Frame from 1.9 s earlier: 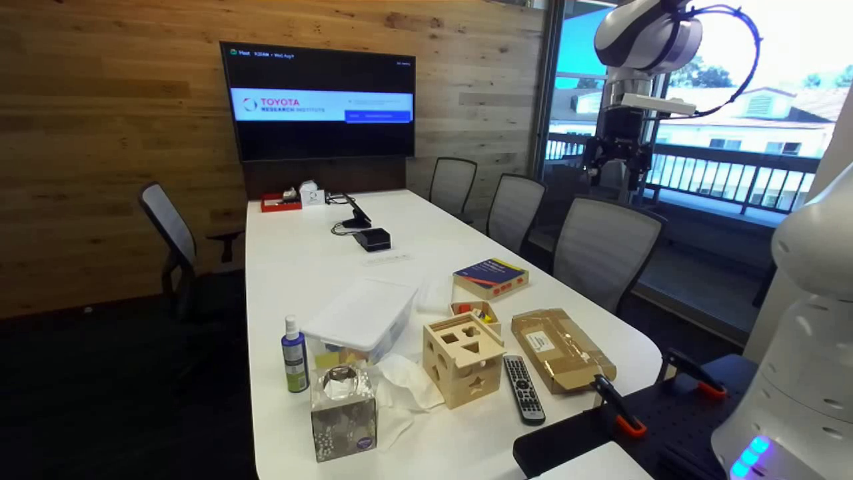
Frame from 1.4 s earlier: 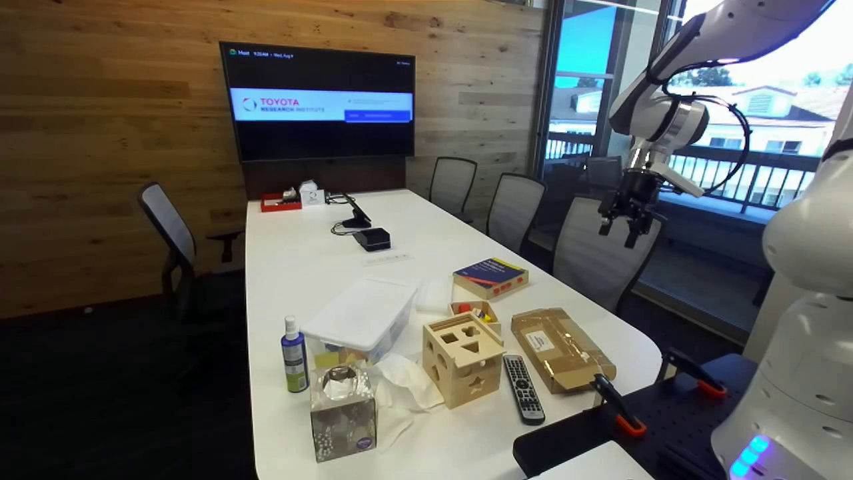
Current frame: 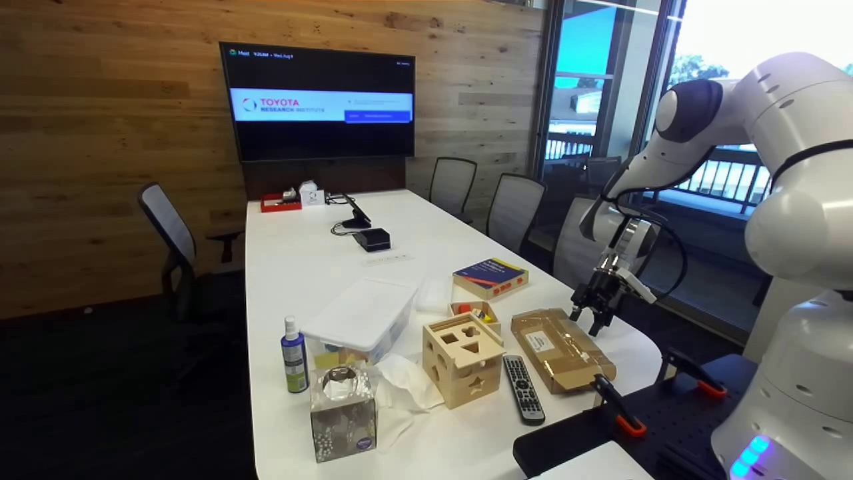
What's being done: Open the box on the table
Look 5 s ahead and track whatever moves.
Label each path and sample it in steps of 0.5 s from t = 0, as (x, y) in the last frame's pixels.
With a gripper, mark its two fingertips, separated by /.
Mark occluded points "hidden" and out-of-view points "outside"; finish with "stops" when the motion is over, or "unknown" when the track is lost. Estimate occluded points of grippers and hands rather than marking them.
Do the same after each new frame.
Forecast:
brown cardboard box: (562, 349) (562, 349) (562, 349) (555, 345) (549, 340) (546, 339) (545, 342) (543, 346) stops
gripper: (593, 336)/(575, 323) (582, 340)/(566, 326) (572, 337)/(565, 332) (560, 320)/(558, 319) (546, 305)/(544, 305) (541, 302)/(539, 302) (534, 304)/(532, 305) (526, 307)/(524, 308) (523, 313)/(522, 314) (533, 316)/(527, 316) (532, 326)/(532, 316)

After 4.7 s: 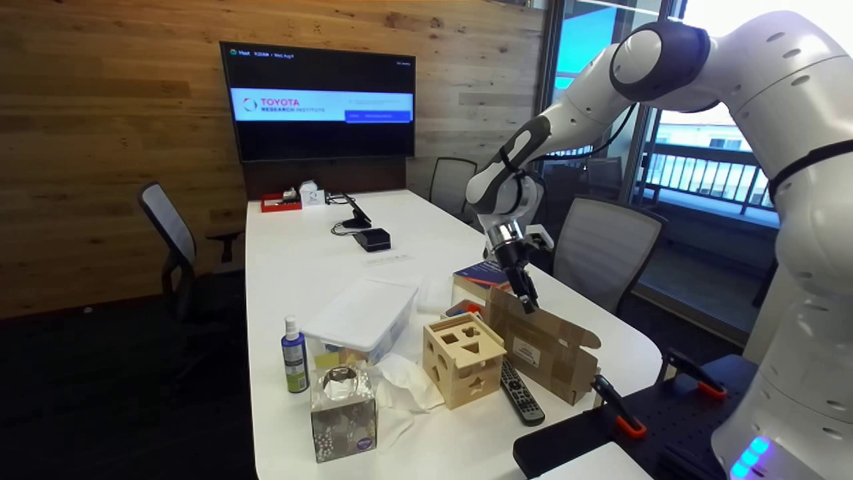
brown cardboard box: (542, 349) (539, 353) (542, 359) (545, 363) (546, 365) (548, 367) (550, 364) (555, 356) (561, 351) stops
black and silver remote control: (520, 392) (520, 392) (519, 392) (518, 391) (518, 390) (517, 388) (517, 382) (520, 374) stops
gripper: (536, 316)/(531, 314) (528, 335)/(531, 324) (521, 353)/(531, 338) (519, 364)/(529, 352) (522, 369)/(531, 360) (523, 366)/(532, 358) (527, 363)/(534, 353) (532, 352)/(538, 343) (537, 324)/(540, 315) (554, 302)/(548, 297) (571, 295)/(556, 291)

